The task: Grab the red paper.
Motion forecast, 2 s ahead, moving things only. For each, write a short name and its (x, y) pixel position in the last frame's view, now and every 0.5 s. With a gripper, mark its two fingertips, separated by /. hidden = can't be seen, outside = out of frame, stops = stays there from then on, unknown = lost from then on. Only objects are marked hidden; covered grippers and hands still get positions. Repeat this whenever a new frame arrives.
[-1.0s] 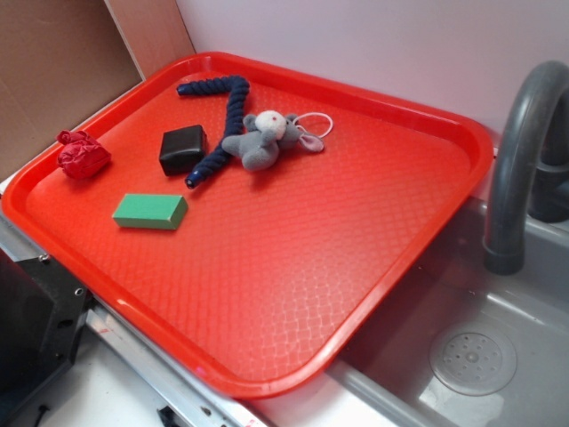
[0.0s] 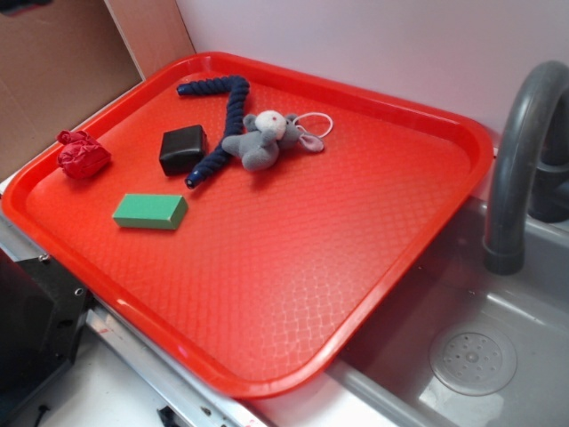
robot's right gripper: outside outside/(53, 45) (15, 118)/(76, 91) (40, 154)/(99, 132) (67, 170)/(122, 149)

